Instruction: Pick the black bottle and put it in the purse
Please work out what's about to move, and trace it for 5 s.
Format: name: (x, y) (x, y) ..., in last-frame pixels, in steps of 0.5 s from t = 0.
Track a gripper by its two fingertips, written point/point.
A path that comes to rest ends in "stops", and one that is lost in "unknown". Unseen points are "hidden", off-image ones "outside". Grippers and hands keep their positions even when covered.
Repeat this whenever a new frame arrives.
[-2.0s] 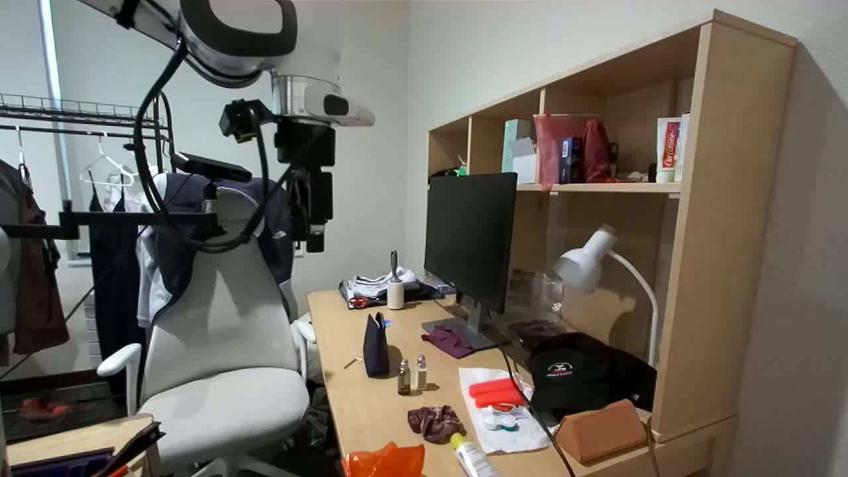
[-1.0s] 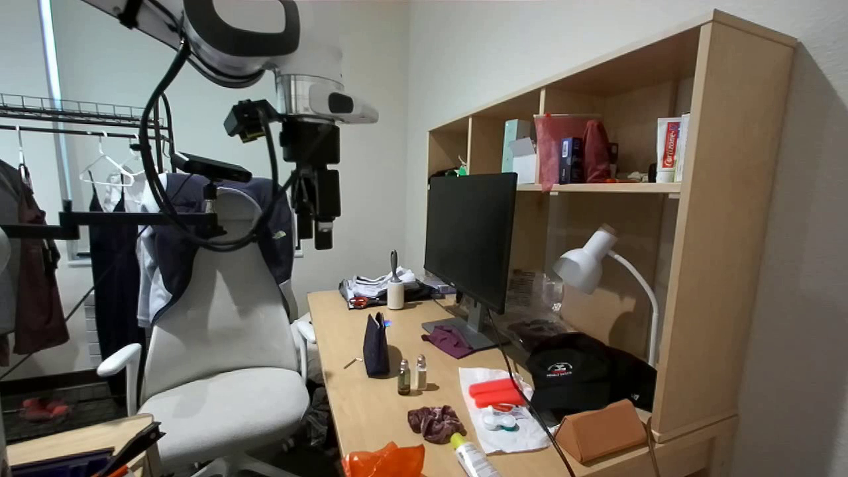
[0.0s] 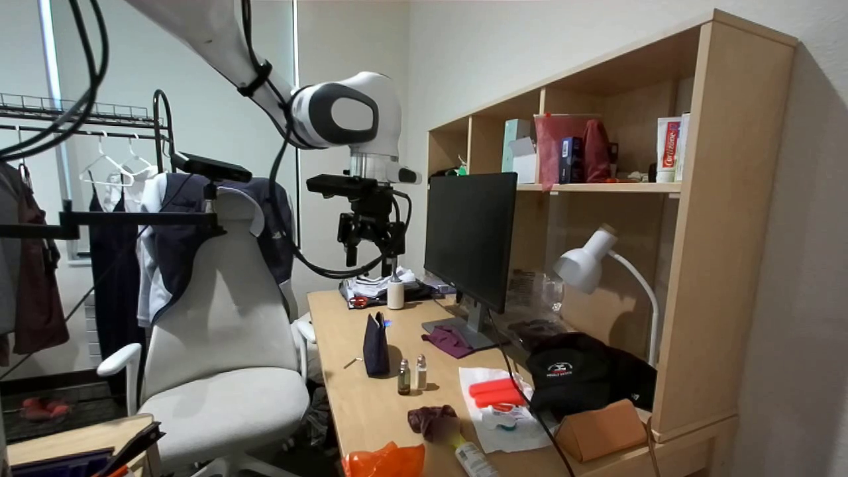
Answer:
small dark bottle with silver cap: (404, 378) (404, 378) (404, 378) (404, 378) (404, 378) (404, 378) (404, 378) (404, 378) (404, 377) (404, 377) (394, 364)
gripper: (385, 276)/(353, 267) (387, 280)/(356, 270) (394, 317)/(367, 304) (397, 345)/(371, 330) (399, 348)/(372, 334) (404, 361)/(375, 350) (410, 368)/(381, 356) (420, 365)/(391, 355) (415, 371)/(396, 364) (410, 369)/(403, 367) (406, 363)/(399, 361)

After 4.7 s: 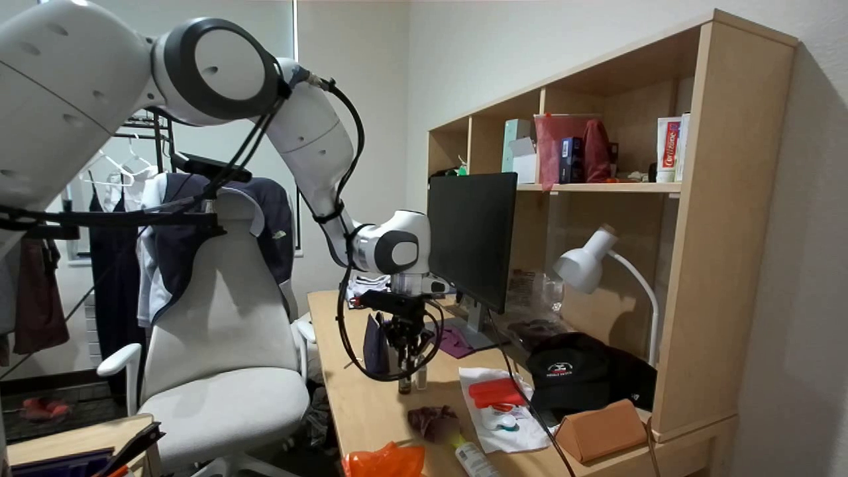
small dark bottle with silver cap: (404, 376) (388, 357) (378, 330) (373, 307) (371, 303) (374, 302) (382, 303) (385, 302) (382, 303) (378, 307) (370, 314)
gripper: (410, 369)/(403, 366) (399, 356)/(392, 354) (377, 321)/(369, 320) (379, 300)/(371, 300) (375, 295)/(367, 295) (377, 295)/(369, 296) (386, 298)/(379, 299) (390, 294)/(382, 295) (389, 295)/(381, 296) (384, 303)/(376, 304) (374, 310)/(364, 310)

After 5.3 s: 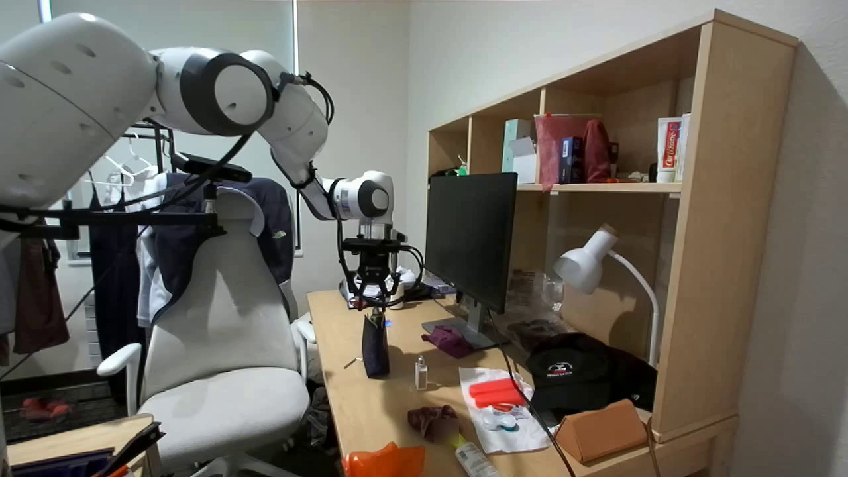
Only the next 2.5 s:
gripper: (383, 311)/(363, 311) (395, 306)/(362, 304) (405, 309)/(372, 303) (408, 331)/(378, 318) (418, 340)/(391, 326) (416, 339)/(390, 326)

